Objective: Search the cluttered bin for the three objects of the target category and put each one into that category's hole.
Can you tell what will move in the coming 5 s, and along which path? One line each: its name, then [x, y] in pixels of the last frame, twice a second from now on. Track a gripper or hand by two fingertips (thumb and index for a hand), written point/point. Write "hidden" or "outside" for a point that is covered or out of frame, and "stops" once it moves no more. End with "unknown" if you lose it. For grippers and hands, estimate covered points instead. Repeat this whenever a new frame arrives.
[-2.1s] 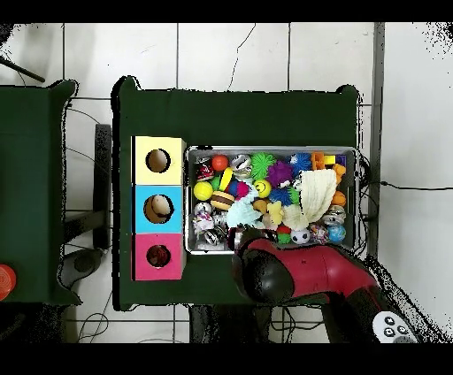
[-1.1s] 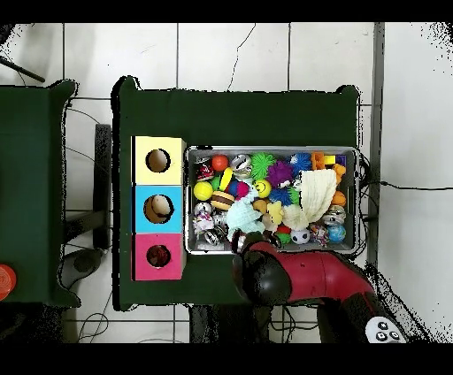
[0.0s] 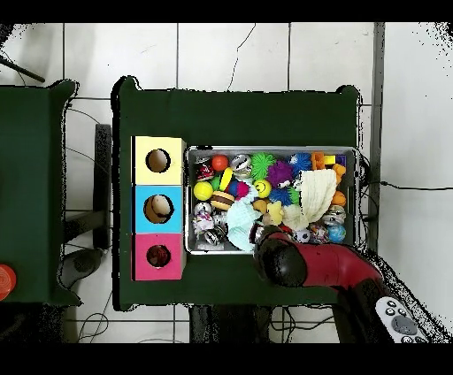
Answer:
yellow plush toy: [275, 212] [275, 212] [275, 212] [275, 212] [275, 212] [275, 211] [273, 205] [272, 203] stops
gripper: [261, 224]/[275, 227] [265, 225]/[278, 227] [270, 231]/[283, 233] [276, 230]/[288, 232] [276, 230]/[289, 232] [276, 229]/[289, 231] [276, 222]/[289, 224] [279, 219]/[292, 221] [278, 218]/[291, 219] [264, 215]/[277, 216] [262, 214]/[275, 215]

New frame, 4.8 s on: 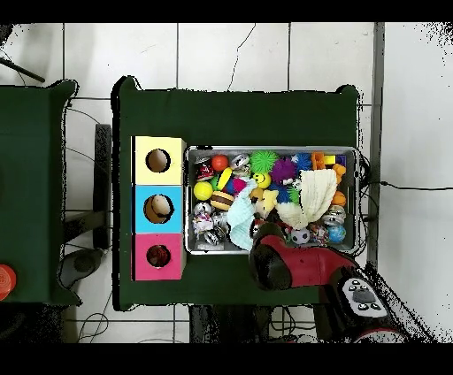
yellow plush toy: [269, 201] [269, 201] [269, 202] [269, 200] [270, 197] [275, 194] [277, 192] [278, 191] [280, 190] [283, 188] [279, 183]
blue spiky ball: [281, 193] [281, 193] [281, 193] [281, 193] [282, 193] [283, 192] [283, 191] [283, 191] [284, 191] [287, 189] [285, 184]
gripper: [262, 214]/[275, 215] [262, 214]/[275, 215] [264, 212]/[277, 213] [261, 206]/[274, 207] [264, 202]/[277, 203] [271, 196]/[283, 198] [274, 195]/[286, 196] [280, 193]/[281, 193] [281, 192]/[281, 192] [285, 194]/[286, 194] [282, 187]/[283, 187]

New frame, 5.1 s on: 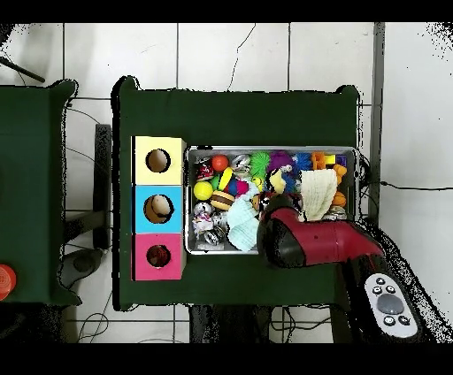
yellow plush toy: [277, 182] [269, 176] [261, 175] [260, 176] [266, 179] [268, 182] [274, 184] [265, 179] stops
blue spiky ball: [285, 183] [276, 176] [269, 175] [268, 176] [273, 179] [275, 181] [279, 186] [280, 194] stops
gripper: [280, 185]/[280, 185] [273, 181]/[274, 181] [267, 180]/[268, 180] [265, 182]/[265, 182] [269, 184]/[270, 185] [272, 187]/[273, 187] [272, 190]/[282, 191] [279, 196]/[294, 199] [277, 196]/[292, 199] [263, 185]/[277, 187] [251, 180]/[265, 182]

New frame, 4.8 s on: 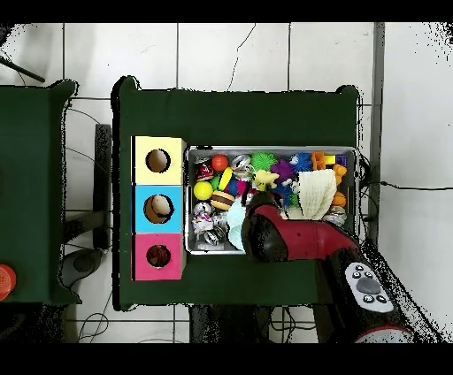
yellow plush toy: [265, 179] [263, 174] [267, 173] [274, 174] [276, 177] [273, 183] stops
blue bowl: hidden hidden hidden hidden hidden hidden hidden hidden hidden [82, 60] [114, 50]
gripper: [254, 182]/[268, 184] [249, 176]/[262, 177] [258, 177]/[272, 178] [272, 178]/[286, 178] [278, 179]/[288, 179] [288, 180]/[288, 180] [289, 177]/[289, 177] [289, 180]/[289, 180] [287, 182]/[287, 182] [288, 189]/[288, 189] [276, 191]/[291, 192]

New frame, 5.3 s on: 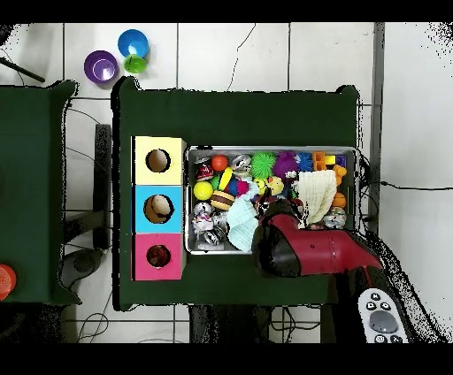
yellow plush toy: [274, 185] [274, 185] [274, 185] [274, 185] [274, 185] [274, 185] [274, 185] [275, 185] [275, 186] [276, 189] [279, 201]
small green bowl: [135, 64] [177, 75] [204, 74] [206, 81] [209, 88] [219, 87] [223, 81] [222, 74] stops
orange cup: hidden hidden [18, 120] [27, 130] [33, 139] [37, 146] stops
gripper: [276, 189]/[290, 190] [273, 184]/[287, 184] [268, 170]/[283, 170] [284, 164]/[299, 165] [288, 173]/[303, 174] [282, 179]/[297, 180] [278, 180]/[292, 181] [275, 178]/[286, 179] [279, 178]/[280, 178] [281, 182]/[282, 182] [299, 200]/[300, 200]

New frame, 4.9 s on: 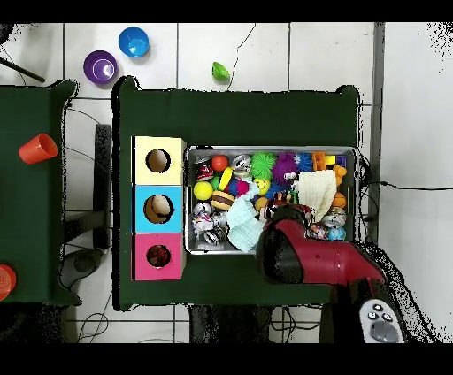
yellow plush toy: [279, 200] [280, 207] [260, 209] [243, 214] [232, 226] [217, 238] [198, 242] [187, 240] [181, 238] [173, 239] [166, 241]
small green bowl: [220, 71] [223, 75] [223, 81] [222, 86] [221, 88] [220, 88] [220, 88] [221, 87] [222, 85] [217, 79] [205, 73]
large green bowl: hidden hidden hidden hidden hidden hidden hidden hidden hidden [250, 61] [242, 31]
human hand on the left: outside outside outside outside outside outside outside outside [247, 88]/[241, 94] [232, 71]/[226, 75] [205, 64]/[199, 69]
gripper: [292, 194]/[293, 194] [293, 202]/[293, 202] [260, 205]/[260, 205] [246, 207]/[246, 207] [240, 223]/[240, 223] [222, 233]/[222, 233] [202, 238]/[203, 238] [193, 233]/[193, 233] [190, 232]/[191, 232] [179, 233]/[180, 234] [168, 238]/[168, 238]

